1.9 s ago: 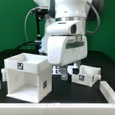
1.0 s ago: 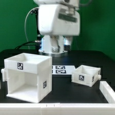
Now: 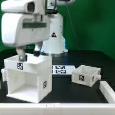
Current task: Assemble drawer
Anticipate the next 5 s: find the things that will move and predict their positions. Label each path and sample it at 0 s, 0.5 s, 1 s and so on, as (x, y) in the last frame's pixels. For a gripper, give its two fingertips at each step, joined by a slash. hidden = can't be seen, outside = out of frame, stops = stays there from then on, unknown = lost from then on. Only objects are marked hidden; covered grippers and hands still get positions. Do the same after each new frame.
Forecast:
white drawer housing: (29, 77) (29, 76) (30, 76) (47, 77) (65, 79) (80, 81) (93, 85) (96, 85) stops
gripper: (24, 60)/(35, 56) (22, 71)/(34, 65) (26, 69)/(30, 67) (28, 68)/(29, 68) (58, 68)/(60, 68) (69, 70)/(70, 70) (75, 73)/(76, 73) (79, 73)/(81, 73) (68, 69)/(89, 69) (72, 40)/(93, 40) (76, 41)/(93, 40)

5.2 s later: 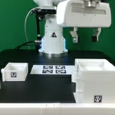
small white drawer with knob: (86, 76) (86, 76) (86, 76) (86, 76) (86, 76) (82, 75) (73, 73) (63, 71) (53, 70) (44, 68) (35, 67)
gripper: (80, 43)/(94, 42) (81, 45)/(91, 44) (76, 59)/(87, 57) (77, 69)/(87, 66) (73, 79)/(84, 75) (76, 78)/(82, 76) (71, 72)/(72, 72) (51, 71)/(52, 71) (46, 69)/(47, 69) (37, 70)/(38, 70) (33, 72)/(32, 72)

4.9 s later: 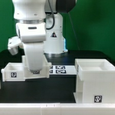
small white drawer with knob: (36, 66) (29, 69) (25, 74) (24, 84) (26, 85) stops
gripper: (33, 71)/(33, 70) (33, 71)/(32, 71) (39, 79)/(38, 78) (39, 85)/(38, 85) (43, 87)/(32, 84) (35, 74)/(19, 66) (33, 76)/(21, 64) (23, 74)/(26, 61) (12, 72)/(26, 61) (24, 69)/(44, 65) (28, 69)/(48, 70)

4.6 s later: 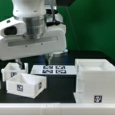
small white drawer with knob: (26, 85) (26, 85) (26, 85) (26, 85) (26, 85) (22, 85) (20, 86) (26, 87) (37, 88) (48, 88) (48, 89)
gripper: (24, 69)/(45, 65) (29, 70)/(48, 72) (32, 72)/(50, 75) (34, 80)/(52, 83) (37, 84)/(52, 86) (43, 85)/(45, 85) (33, 80)/(35, 80) (41, 80)/(42, 80) (42, 80)/(43, 79) (40, 82)/(40, 82) (44, 84)/(44, 84)

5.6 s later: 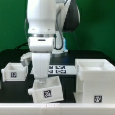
small white drawer with knob: (47, 90) (39, 90) (47, 93) (52, 92) (56, 91) (59, 91) (62, 90) (57, 91) (52, 93) (49, 94) (53, 94)
gripper: (42, 85)/(42, 84) (35, 84)/(35, 84) (47, 87)/(48, 87) (49, 87)/(49, 86) (53, 86)/(53, 85) (59, 83)/(59, 83) (58, 84)/(58, 83) (52, 83)/(53, 82) (50, 83)/(51, 82) (42, 86)/(42, 85) (40, 87)/(40, 86)

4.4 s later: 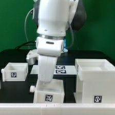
small white drawer with knob: (49, 94) (52, 94) (57, 94) (63, 94) (66, 94) (67, 95) (69, 95) (72, 96) (72, 96) (72, 96) (74, 96)
gripper: (45, 84)/(45, 84) (39, 87)/(39, 86) (51, 84)/(51, 84) (56, 86)/(56, 85) (58, 86)/(58, 86) (59, 86)/(59, 86) (65, 87)/(65, 86) (65, 87)/(65, 86) (57, 80)/(57, 72) (44, 91)/(45, 80) (47, 93)/(49, 82)

